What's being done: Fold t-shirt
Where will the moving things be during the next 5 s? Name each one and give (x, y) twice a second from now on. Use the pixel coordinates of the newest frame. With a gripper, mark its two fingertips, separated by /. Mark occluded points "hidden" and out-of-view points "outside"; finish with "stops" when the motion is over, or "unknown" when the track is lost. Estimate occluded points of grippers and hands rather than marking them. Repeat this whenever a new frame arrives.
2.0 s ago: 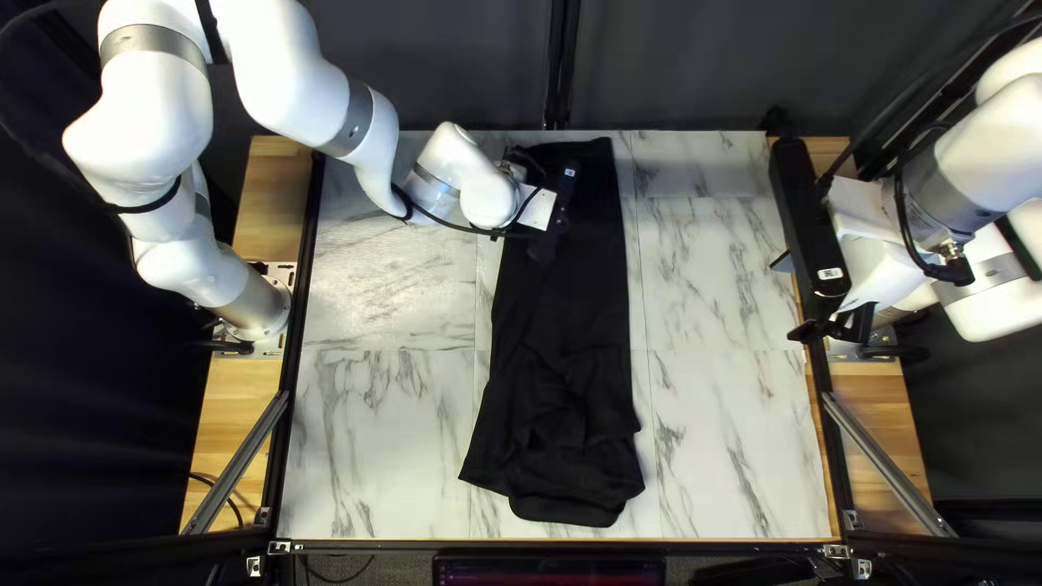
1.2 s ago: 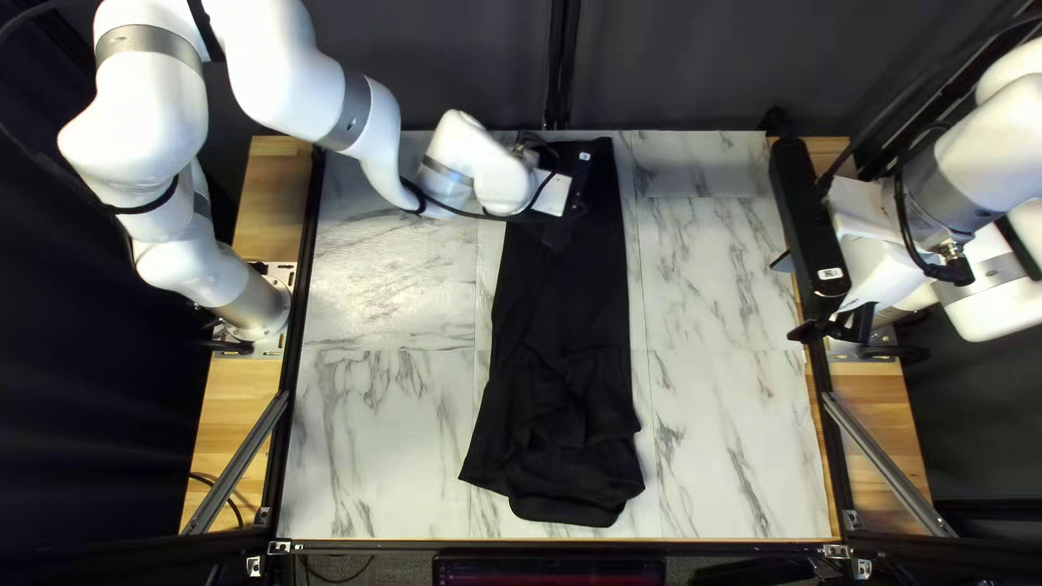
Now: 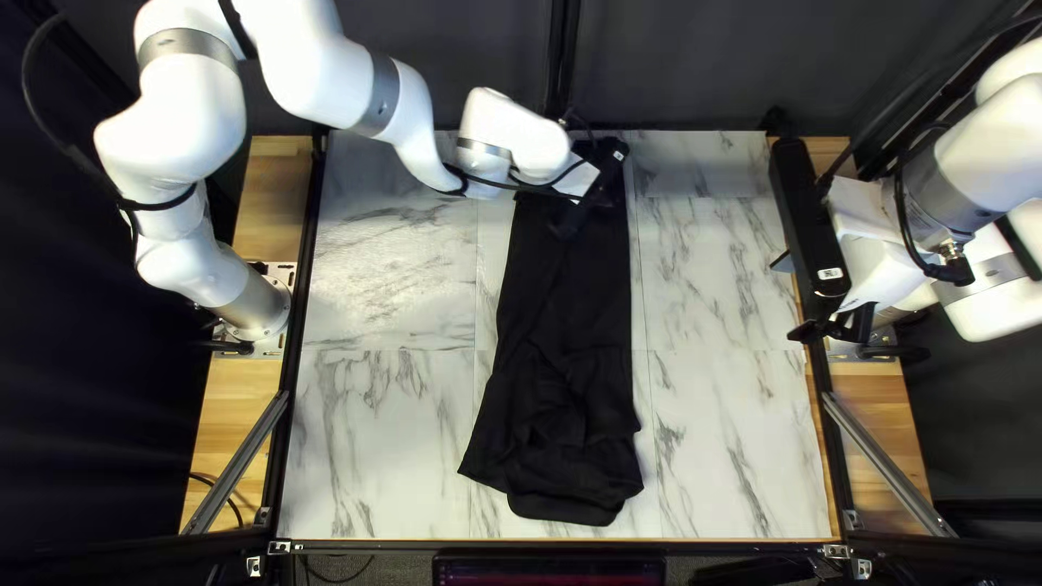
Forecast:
left gripper: (609, 200)/(604, 205) (510, 180)/(505, 186) (518, 195)/(513, 200) (585, 195)/(580, 200) (613, 184)/(608, 189) (608, 194)/(603, 198) (617, 189)/(612, 194) (615, 174)/(610, 179) (561, 192)/(556, 197) (543, 199)/(539, 205) (521, 195)/(517, 201)

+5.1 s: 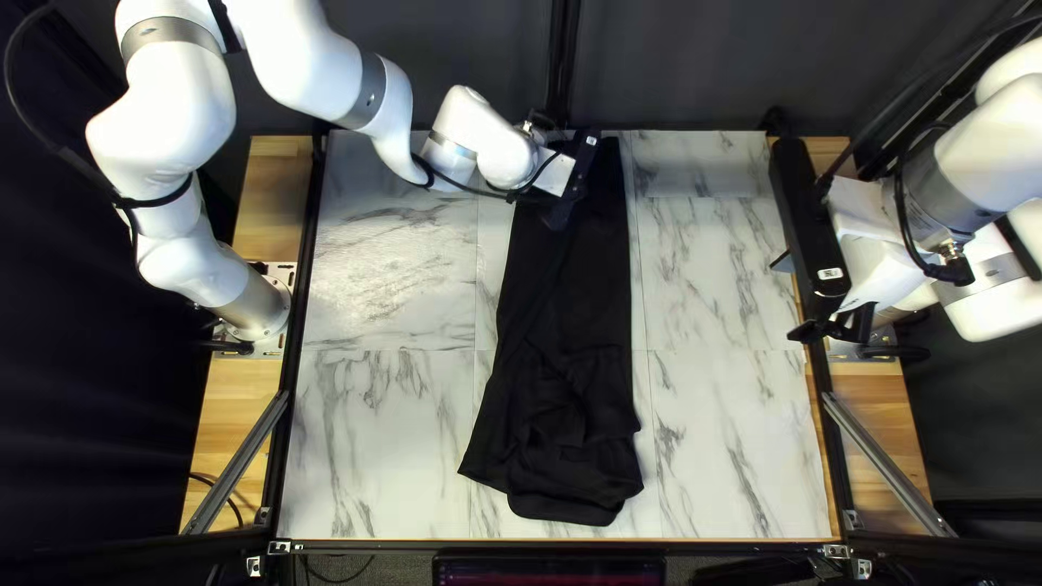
left gripper: (515, 194)/(510, 200) (524, 190)/(522, 196) (534, 186)/(534, 192) (537, 181)/(537, 190) (539, 176)/(539, 188) (532, 200)/(528, 223) (517, 244)/(508, 282) (502, 287)/(488, 342) (509, 335)/(492, 394) (517, 346)/(502, 403) (523, 344)/(509, 400)

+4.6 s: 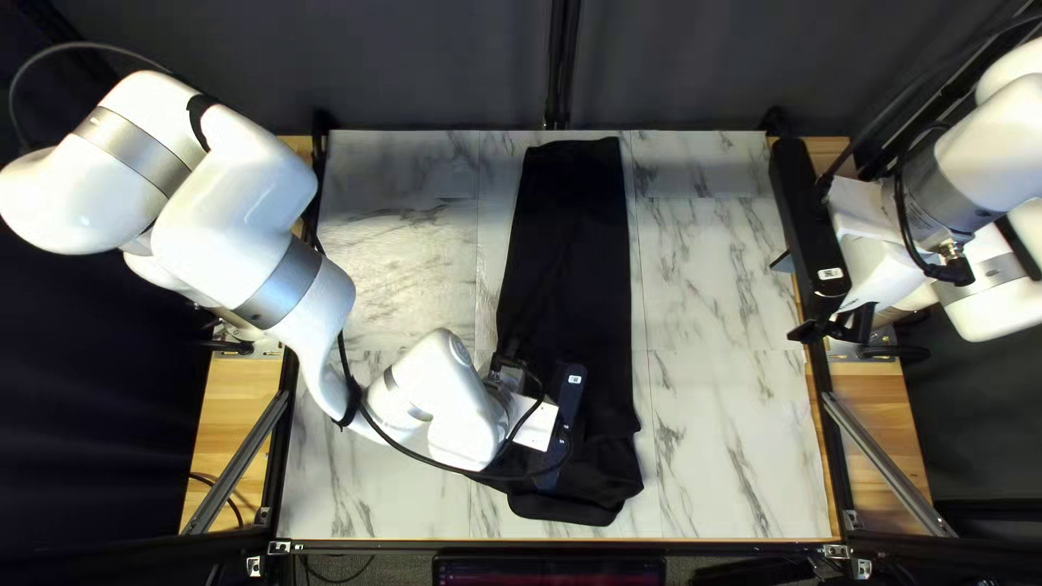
left gripper: (518, 345)/(503, 402) (525, 344)/(512, 399) (538, 364)/(529, 402) (552, 384)/(547, 405) (563, 401)/(561, 409) (566, 410)/(564, 418) (564, 413)/(563, 421) (564, 417)/(563, 425) (571, 429)/(569, 438) (585, 438)/(582, 446) (593, 433)/(587, 454)

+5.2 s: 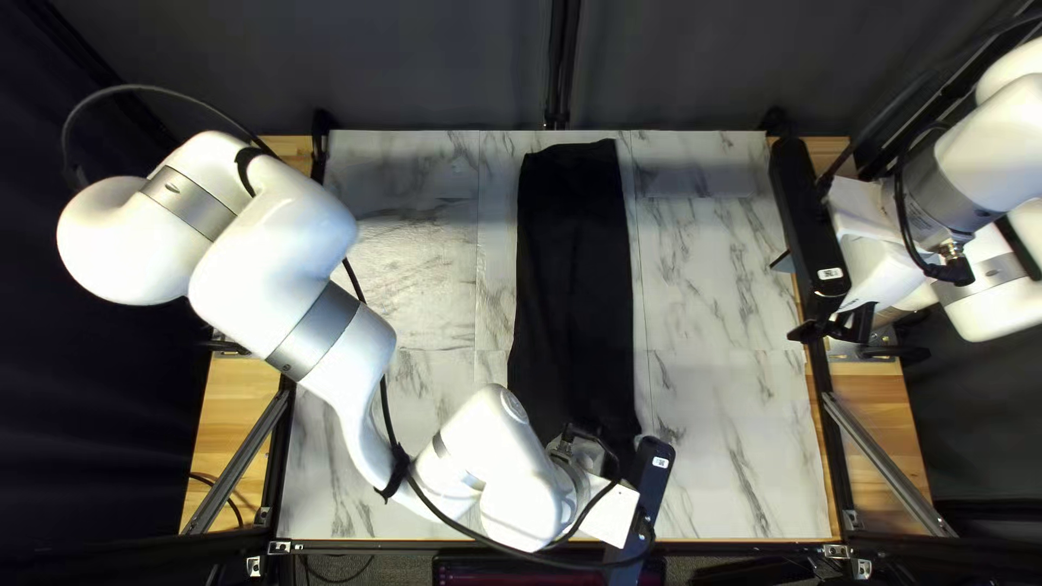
left gripper: (593, 428)/(584, 459) (555, 409)/(543, 448) (536, 364)/(523, 403) (517, 330)/(505, 371) (441, 227)/(430, 271) (415, 191)/(391, 216) (388, 155)/(352, 160) (373, 135)/(331, 129) stops
right gripper: (770, 267)/(790, 337) (770, 267)/(790, 337) (770, 267)/(790, 337) (770, 267)/(790, 337) (770, 267)/(790, 337) (770, 267)/(790, 337) (770, 267)/(790, 337) (748, 287)/(764, 356) (698, 332)/(705, 399) (645, 382)/(643, 445) (613, 413)/(605, 468)

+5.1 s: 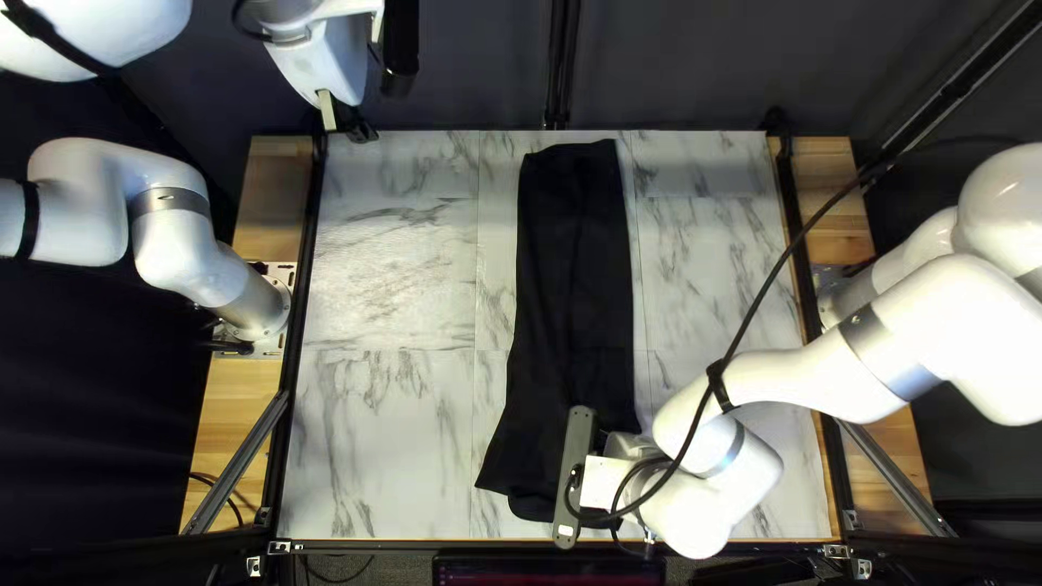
right gripper: (609, 417)/(601, 470) (603, 437)/(601, 447) (622, 428)/(620, 436) (623, 422)/(619, 448) (591, 413)/(586, 459) (601, 409)/(606, 463) (623, 408)/(627, 460) (615, 414)/(614, 452) (608, 419)/(601, 445) (601, 422)/(595, 441) (603, 404)/(595, 432)

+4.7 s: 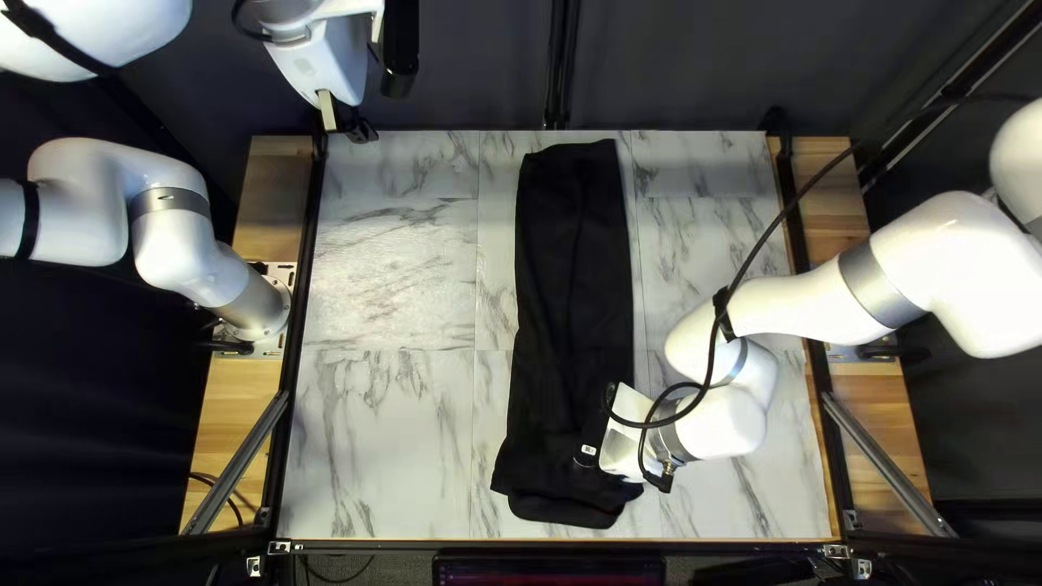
right gripper: (597, 423)/(593, 439) (607, 389)/(597, 426) (577, 383)/(566, 428) (553, 391)/(537, 429) (552, 393)/(538, 417) (547, 395)/(541, 404) (562, 395)/(556, 403) (576, 394)/(571, 402) (568, 406)/(563, 414) (552, 415)/(548, 423) (542, 420)/(536, 435)

